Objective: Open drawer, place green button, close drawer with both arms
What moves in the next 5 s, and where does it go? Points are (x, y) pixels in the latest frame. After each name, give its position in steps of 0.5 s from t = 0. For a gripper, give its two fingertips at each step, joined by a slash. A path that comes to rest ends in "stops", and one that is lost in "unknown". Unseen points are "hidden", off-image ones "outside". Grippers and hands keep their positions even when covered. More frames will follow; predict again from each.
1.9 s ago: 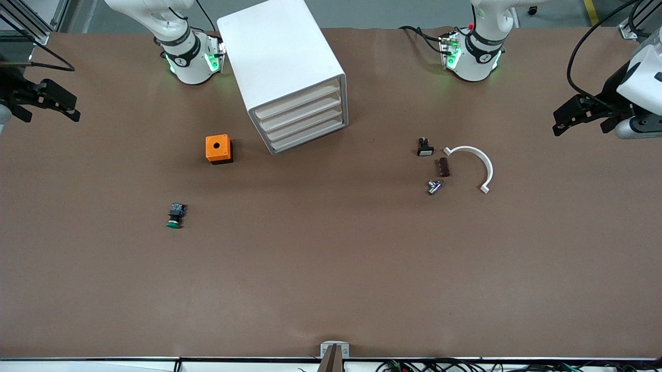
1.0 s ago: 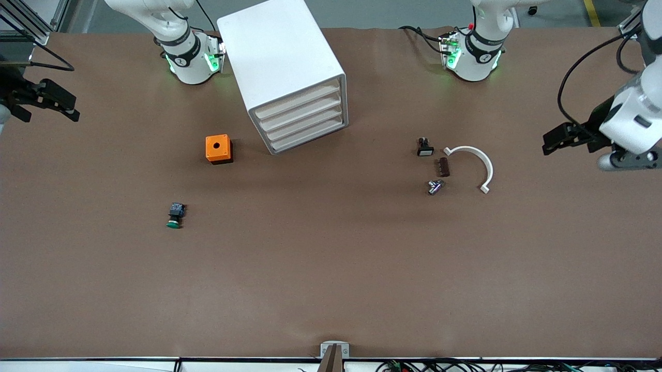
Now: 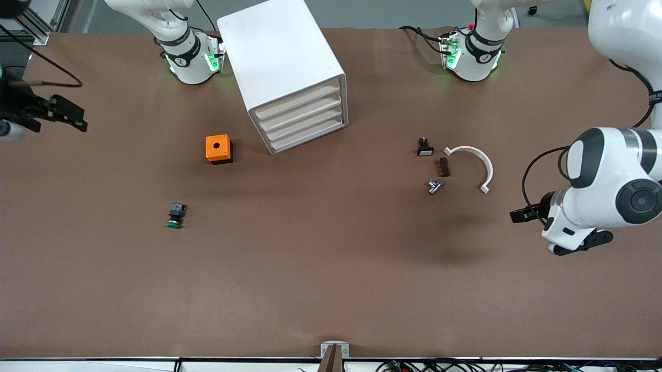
green push button: (176, 215) (176, 215) (176, 215) (176, 215) (176, 215) (176, 215) (176, 215) (176, 215) (176, 215) (183, 190) (217, 162)
white drawer: (294, 103) (294, 103) (294, 103) (294, 103) (294, 103) (294, 103) (294, 103) (294, 103) (297, 109) (314, 137) (320, 150)
robot's left gripper: (516, 214)/(548, 204) (500, 220)/(526, 202) (463, 215)/(477, 190) (397, 190)/(401, 162) (358, 166)/(355, 144) (330, 137)/(327, 125) (318, 126)/(315, 115) (314, 123)/(311, 114) (318, 133)/(317, 130) (343, 173)/(342, 170) (360, 199)/(355, 185)
robot's right gripper: (41, 128)/(84, 128) (72, 167)/(112, 165) (116, 194)/(150, 192) (135, 212)/(165, 211) (151, 213)/(178, 213) (160, 210)/(185, 212) (164, 207)/(188, 209) (172, 209)/(183, 210) (171, 209)/(183, 210) (175, 187)/(187, 189) (216, 144)/(229, 150)

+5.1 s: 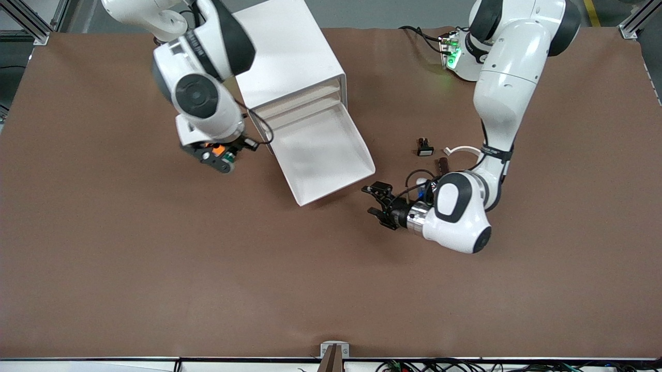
green push button: (230, 155) (284, 150) (307, 157) (314, 158) (318, 157) (318, 157) (319, 156) (319, 156) (319, 156) (312, 145) (297, 121)
white drawer: (320, 151) (320, 151) (320, 151) (320, 151) (320, 151) (320, 151) (320, 151) (320, 151) (320, 151) (312, 138) (297, 111)
robot's left gripper: (369, 209)/(364, 190) (429, 243)/(423, 215) (480, 259)/(474, 229) (511, 265)/(503, 232) (517, 260)/(519, 226) (485, 253)/(497, 223) (438, 240)/(454, 214) (381, 225)/(402, 205) (342, 209)/(365, 195) (326, 186)/(350, 174) (305, 160)/(328, 148)
robot's right gripper: (235, 136)/(247, 143) (296, 136)/(305, 146) (315, 148)/(321, 158) (320, 148)/(327, 159) (322, 147)/(329, 157) (319, 140)/(333, 162) (291, 112)/(310, 138) (186, 94)/(217, 114) (89, 104)/(124, 106) (45, 119)/(83, 115) (55, 116)/(95, 114)

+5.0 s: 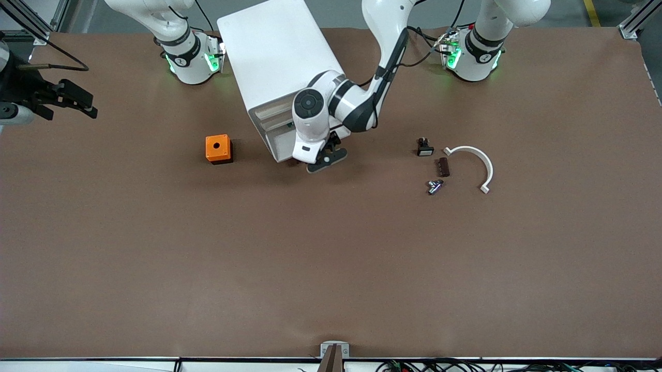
robot's left gripper: (305, 160)/(329, 149) (301, 150)/(323, 137) (299, 146)/(320, 132) (342, 202)/(362, 183) (433, 250)/(451, 226) (524, 246)/(543, 221) (587, 201)/(617, 182) (623, 152)/outside (607, 139)/(648, 130) (591, 126)/(634, 119) (592, 124)/(635, 116)
robot's right gripper: (54, 116)/(95, 115) (39, 112)/(82, 111) (34, 111)/(77, 110) (34, 111)/(77, 110) (33, 111)/(76, 110) (32, 111)/(76, 110) (33, 115)/(76, 115) (44, 116)/(87, 114) stops

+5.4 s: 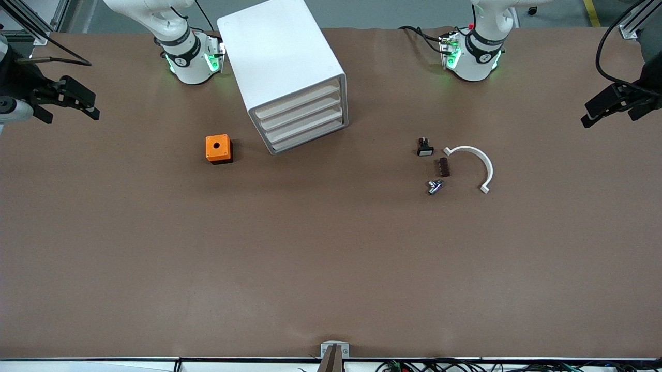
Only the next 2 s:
robot's left gripper: (585, 125)/(628, 118) (570, 124)/(614, 120) stops
robot's right gripper: (53, 120)/(97, 116) (58, 136)/(100, 133) (50, 138)/(92, 137) (35, 137)/(79, 136) (32, 137)/(76, 136)

